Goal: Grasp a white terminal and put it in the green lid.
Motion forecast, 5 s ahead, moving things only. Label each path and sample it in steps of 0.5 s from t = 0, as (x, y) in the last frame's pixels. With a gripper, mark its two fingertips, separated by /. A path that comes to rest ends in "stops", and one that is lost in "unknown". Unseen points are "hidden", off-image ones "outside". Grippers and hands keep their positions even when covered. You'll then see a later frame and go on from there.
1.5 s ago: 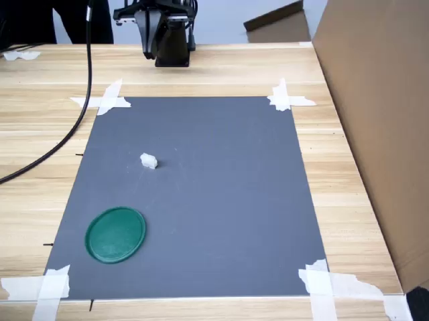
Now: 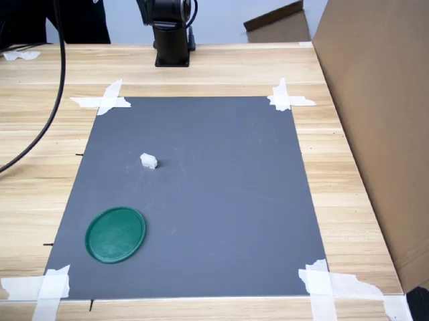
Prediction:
white terminal: (149, 160) (149, 160) (149, 160) (149, 160) (149, 160) (149, 160) (149, 160) (149, 160) (149, 160) (147, 158) (143, 152)
gripper: (148, 30)/(148, 30) (149, 30)/(149, 30) (166, 41)/(166, 41) (168, 107)/(168, 107) (114, 84)/(114, 84) (143, 77)/(101, 99) (156, 117)/(118, 140) (164, 134)/(130, 156) (154, 144)/(127, 170) (158, 151)/(135, 175) (154, 152)/(150, 156)

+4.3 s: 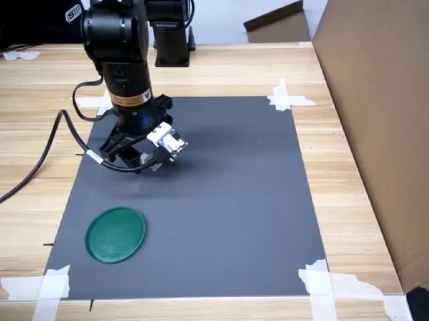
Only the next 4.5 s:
white terminal: (149, 160) (145, 155) (141, 150) hidden hidden hidden hidden (109, 228) stops
gripper: (159, 146)/(133, 173) (153, 160)/(148, 165) (123, 160)/(116, 163) (113, 197)/(105, 200) (108, 225)/(100, 228) (135, 214)/(90, 233) (93, 139)/(54, 146) (90, 13)/(90, 13) (126, 19)/(126, 19) (144, 60)/(144, 60)

